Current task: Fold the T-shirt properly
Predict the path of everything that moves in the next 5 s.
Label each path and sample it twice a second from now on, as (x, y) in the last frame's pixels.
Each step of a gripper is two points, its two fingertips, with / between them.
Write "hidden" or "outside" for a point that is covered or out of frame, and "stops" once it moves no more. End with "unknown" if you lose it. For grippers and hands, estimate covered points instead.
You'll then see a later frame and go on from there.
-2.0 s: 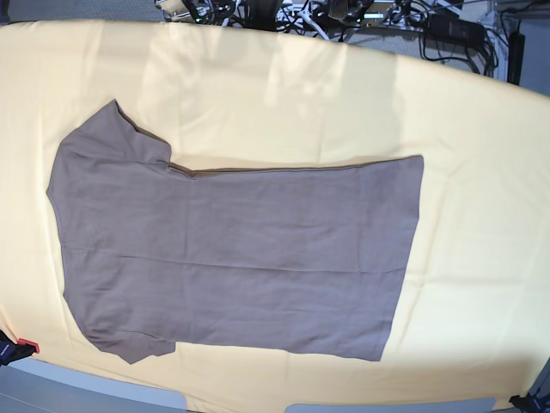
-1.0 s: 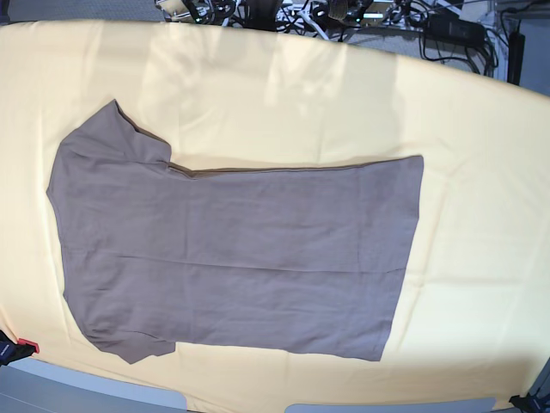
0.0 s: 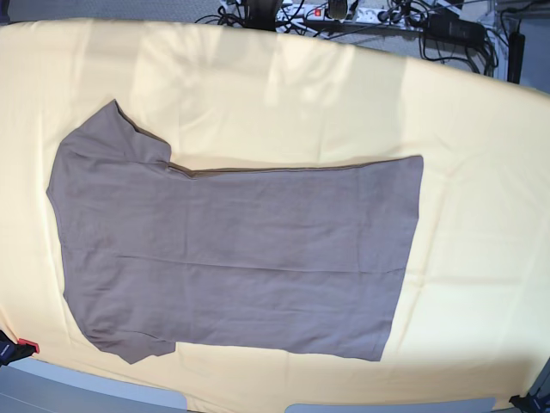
robot's left gripper: outside outside outside (397, 29)/(396, 29) (417, 116)/(416, 116) (425, 170)/(411, 140) (410, 175)/(405, 147) (401, 185)/(399, 157) (403, 185)/(401, 157) (408, 194)/(407, 175) (395, 184)/(395, 182)
robot's right gripper: outside outside outside (121, 12)/(120, 13) (101, 102)/(99, 103) (132, 104)/(113, 120) (136, 102)/(112, 122) (140, 100)/(116, 119) (140, 100)/(116, 119) (139, 101)/(115, 120) (136, 97)/(110, 118)

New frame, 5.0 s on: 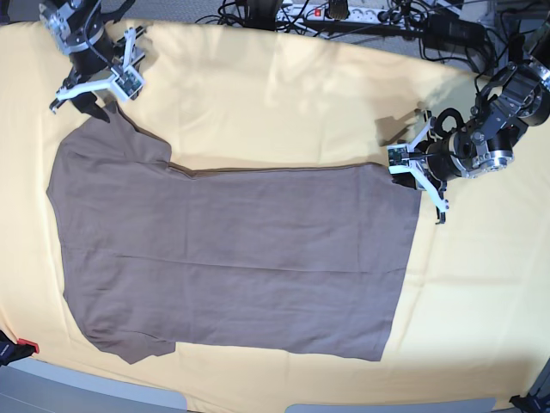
grey T-shirt: (223, 250) (223, 250) (223, 249) (227, 227) (233, 191) (237, 166) (234, 186) (234, 194) stops
robot's left gripper: (395, 184)/(395, 182) (397, 189)/(397, 186) (399, 188)/(398, 186) (407, 169)/(407, 167) (423, 99)/(423, 96) (426, 87)/(426, 85) (410, 157)/(410, 154) (410, 189)/(409, 187) (407, 186)/(406, 184) (410, 199)/(408, 188) (433, 229)/(424, 197)
robot's right gripper: (136, 97)/(110, 118) (125, 119)/(101, 138) (109, 126)/(107, 127) (108, 103)/(106, 104) (105, 47)/(103, 49) (94, 33)/(92, 35) (106, 102)/(104, 104) (113, 150)/(111, 152) (104, 181)/(102, 183) (105, 182)/(102, 184) (91, 181)/(67, 198)

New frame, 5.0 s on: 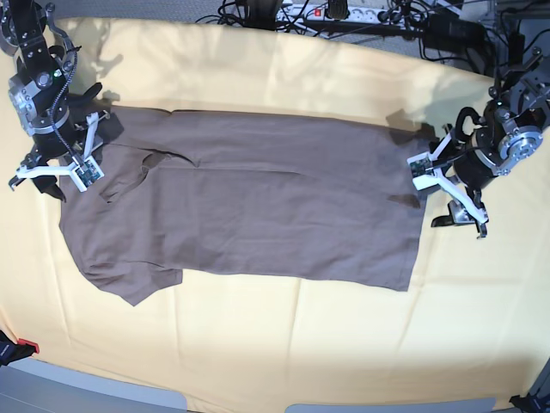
grey T-shirt: (234, 198) (234, 198) (234, 198) (234, 198) (234, 198) (234, 198) (234, 200) (234, 199) (234, 199) (234, 196) (235, 181)
robot's left gripper: (433, 229)/(424, 197) (439, 213)/(433, 180) (435, 211)/(429, 177) (421, 158)/(422, 141) (426, 156)/(430, 126) (419, 158)/(422, 129) (421, 159)/(421, 156) (416, 174)/(416, 153) (415, 163)/(416, 150) (428, 157)/(428, 155) (438, 149)/(438, 146)
robot's right gripper: (91, 181)/(67, 198) (94, 104)/(74, 126) (78, 104)/(61, 125) (74, 109)/(72, 112) (73, 109)/(65, 118) (73, 108)/(64, 117) (72, 108)/(64, 117) (70, 106)/(62, 115) (70, 106)/(62, 115) (53, 115)/(50, 117) (56, 87)/(53, 90)

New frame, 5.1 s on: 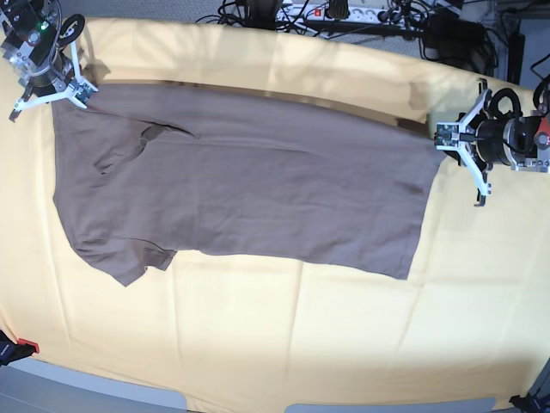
grey T-shirt: (235, 179) (241, 150) (244, 137) (245, 132) stops
robot's left gripper: (437, 147)/(437, 144) (441, 100)/(442, 98) (444, 84)/(444, 82) (446, 71)/(446, 69) (454, 85)/(459, 59) (459, 88)/(465, 62) (455, 171)/(450, 143) (478, 242)/(464, 234) (440, 220)/(430, 222) (408, 213)/(401, 213) (405, 223)/(404, 223)
robot's right gripper: (57, 85)/(54, 88) (63, 52)/(60, 55) (63, 38)/(61, 41) (66, 25)/(63, 29) (69, 15)/(50, 42) (60, 21)/(39, 49) (5, 94)/outside outside (7, 133)/outside (9, 135)/outside (33, 182)/outside

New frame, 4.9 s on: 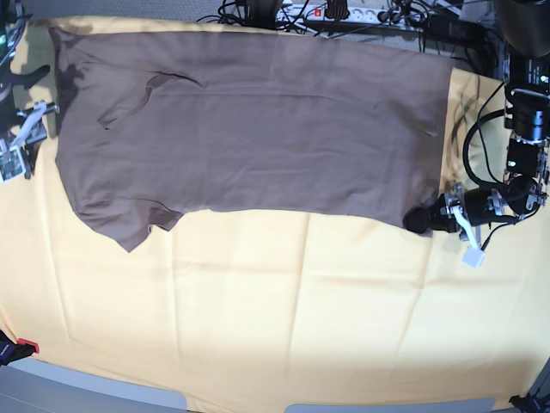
grey T-shirt: (246, 129) (246, 132) (246, 132) (246, 146) (246, 163) (247, 181) (246, 181) (247, 174) (246, 159) stops
robot's left gripper: (405, 221)/(404, 221) (405, 236)/(404, 236) (405, 234)/(404, 234) (405, 234)/(404, 234) (406, 238)/(405, 238) (421, 281)/(420, 282) (403, 279)/(403, 279) (406, 250)/(405, 250) (414, 238)/(413, 238) (431, 246)/(430, 246) (430, 222)/(430, 222)
robot's right gripper: (30, 172)/outside (55, 227)/(28, 230) (71, 221)/(55, 215) (93, 218)/(81, 213) (79, 222)/(78, 221) (68, 254)/(67, 254) (73, 253)/(72, 253) (71, 223)/(70, 223) (58, 220)/(57, 219) (76, 210)/(75, 210) (76, 207)/(74, 207)

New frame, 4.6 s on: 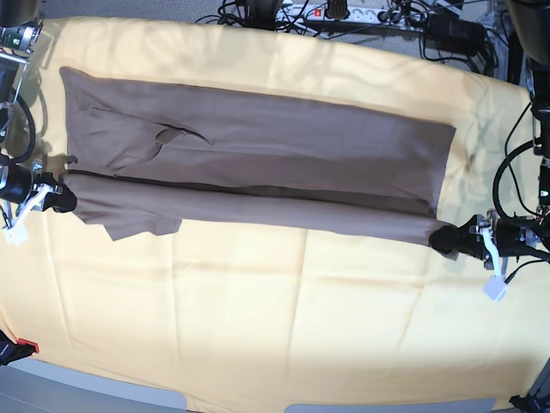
grey T-shirt: (248, 160) (247, 156) (246, 153) (246, 150) (246, 150) stops
robot's left gripper: (434, 246)/(434, 245) (429, 215)/(428, 214) (415, 230)/(415, 229) (417, 203)/(416, 203) (419, 203)/(413, 197) (418, 188)/(408, 176) (416, 180)/(406, 169) stops
robot's right gripper: (74, 211)/(73, 211) (76, 204)/(75, 204) (73, 208)/(72, 208) (74, 200)/(73, 200) (78, 194)/(64, 196) (85, 231)/(68, 232) (113, 226)/(91, 227) (138, 219)/(115, 223) (143, 206)/(137, 208) (148, 212)/(146, 213) (164, 193)/(162, 194)

